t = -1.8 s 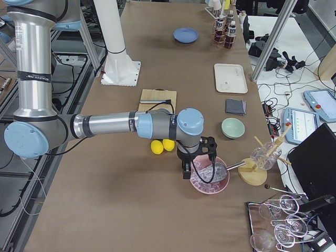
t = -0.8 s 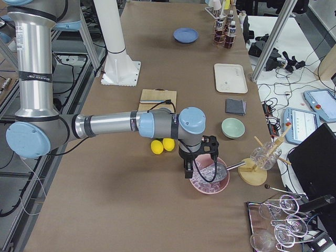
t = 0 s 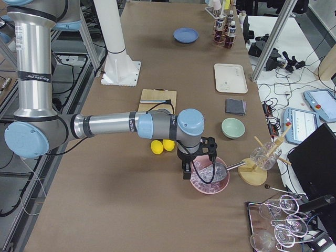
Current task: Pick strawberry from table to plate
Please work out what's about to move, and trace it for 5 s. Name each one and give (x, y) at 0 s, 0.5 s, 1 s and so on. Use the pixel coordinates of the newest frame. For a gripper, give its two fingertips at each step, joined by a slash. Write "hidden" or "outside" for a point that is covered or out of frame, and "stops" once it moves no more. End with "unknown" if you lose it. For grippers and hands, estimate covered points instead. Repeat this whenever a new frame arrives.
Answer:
robot's left gripper: outside outside outside outside outside outside outside outside/(189, 4) (189, 10)/(188, 13) (185, 22)/(185, 24) (187, 27)/(187, 29)
robot's right gripper: (185, 157)/(186, 176) (185, 157)/(186, 176) (185, 157)/(186, 176) (185, 156)/(186, 175) (186, 156)/(187, 175) (188, 154)/(189, 173) (194, 146)/(195, 164) (203, 131)/(204, 148) (205, 120)/(205, 135) (202, 113)/(201, 127) (200, 113)/(199, 127)

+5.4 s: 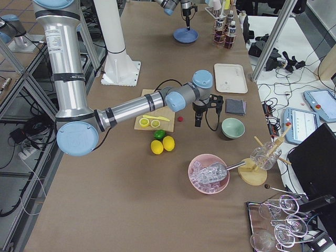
blue plate: (186, 35) (189, 34) (192, 32) (191, 40) (190, 51) (186, 57) (182, 63) (179, 69) (178, 69) stops
red strawberry: (180, 119) (180, 119) (180, 119) (180, 119) (180, 119) (180, 119) (180, 119) (180, 119) (180, 119) (183, 111) (186, 103)
robot's left gripper: (188, 29)/(188, 30) (187, 31)/(187, 31) (190, 28)/(190, 28) (192, 33)/(192, 33) (187, 44)/(187, 44) (180, 54)/(180, 55) (177, 59)/(177, 59) (176, 60)/(176, 60) (176, 60)/(176, 60) (177, 57)/(178, 60) (179, 52)/(180, 56)
robot's right gripper: (199, 112)/(198, 126) (199, 112)/(197, 125) (199, 111)/(198, 125) (196, 111)/(195, 124) (190, 107)/(190, 119) (185, 108)/(185, 119) (181, 109)/(181, 119) (181, 112)/(182, 123) (181, 113)/(181, 123) (181, 115)/(181, 118) (186, 103)/(186, 107)

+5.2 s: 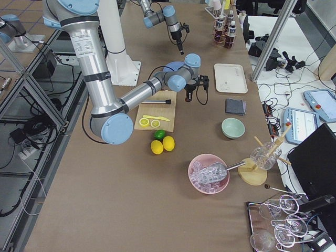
red strawberry: (187, 99) hidden hidden hidden hidden hidden (176, 71) stops
robot's left gripper: (183, 48)/(183, 53) (193, 37)/(192, 43) (197, 30)/(196, 36) (197, 24)/(196, 29) (197, 15)/(195, 20) (197, 13)/(195, 18) (197, 11)/(195, 15) (198, 1)/(196, 6) outside outside outside
robot's right gripper: (189, 94)/(189, 97) (187, 76)/(187, 80) (181, 70)/(181, 73) (179, 70)/(179, 72) (178, 71)/(178, 74) (177, 70)/(177, 74) (183, 64)/(181, 73) (189, 80)/(189, 90) (192, 118)/(195, 132) (191, 150)/(195, 168) (188, 158)/(191, 177)

